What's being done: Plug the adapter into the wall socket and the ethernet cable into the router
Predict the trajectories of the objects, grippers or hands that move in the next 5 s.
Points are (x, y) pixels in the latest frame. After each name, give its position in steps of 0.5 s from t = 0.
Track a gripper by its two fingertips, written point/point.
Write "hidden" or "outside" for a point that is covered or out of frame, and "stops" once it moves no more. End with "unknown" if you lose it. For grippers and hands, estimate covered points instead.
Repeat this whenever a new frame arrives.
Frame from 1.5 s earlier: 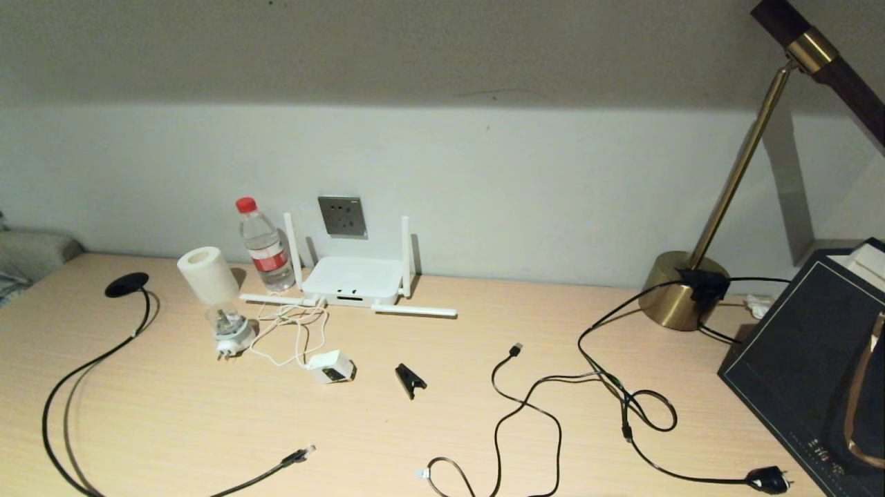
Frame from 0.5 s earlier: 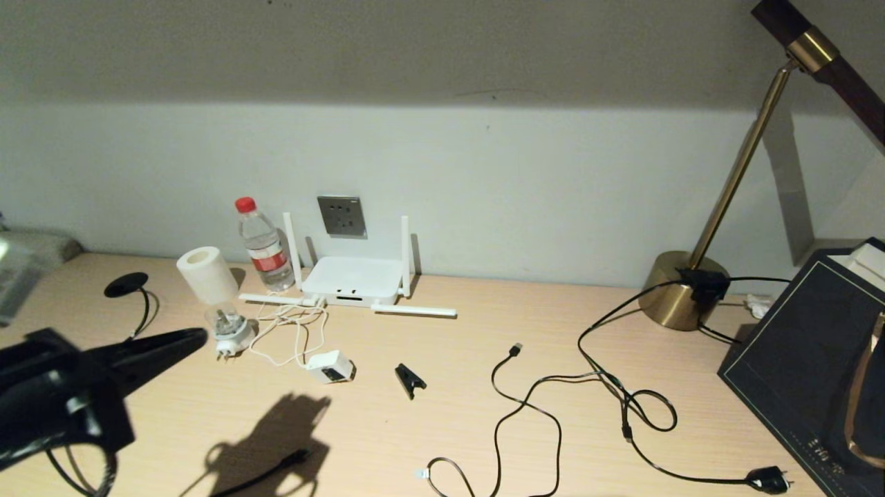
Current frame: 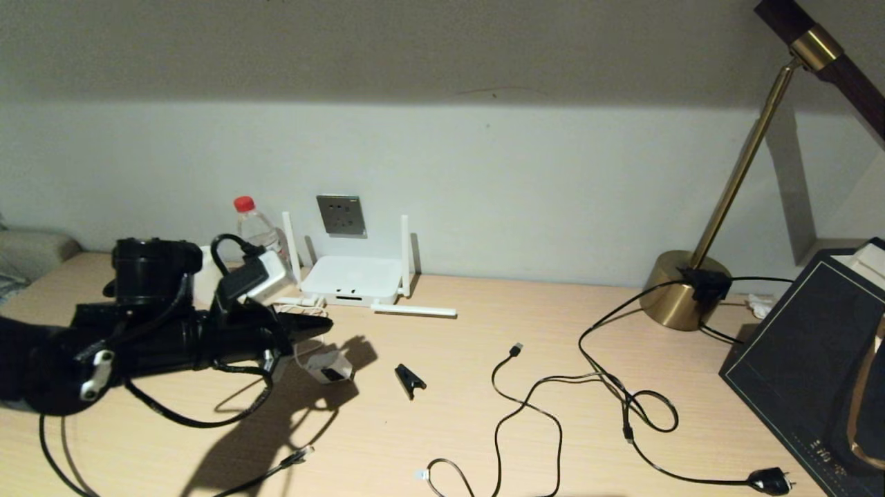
robot's left gripper: (328, 324)/(328, 325) (337, 301)/(343, 335) (356, 309)/(347, 364) (338, 338)/(321, 400) (341, 343)/(324, 406) (343, 337)/(330, 396) (346, 334)/(335, 391) (345, 331)/(335, 387) stops

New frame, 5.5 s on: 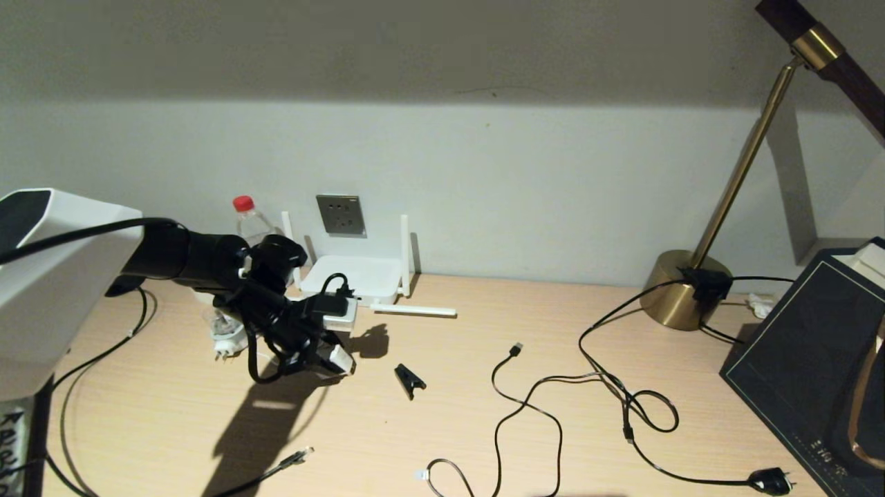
white power adapter: (330, 360) (318, 342) (295, 321) (264, 297) (317, 274) (317, 237) (318, 242) (320, 245) (320, 242) (319, 237) (320, 235)
robot's left gripper: (345, 344)/(341, 368) (339, 357)/(337, 372) (276, 280)/(281, 287) (271, 289)/(279, 289) (316, 251)/(328, 254) (319, 224)/(332, 227) (321, 230)/(334, 232) (324, 234)/(337, 236) (324, 231)/(337, 233) (322, 225)/(335, 227) (323, 222)/(336, 224)

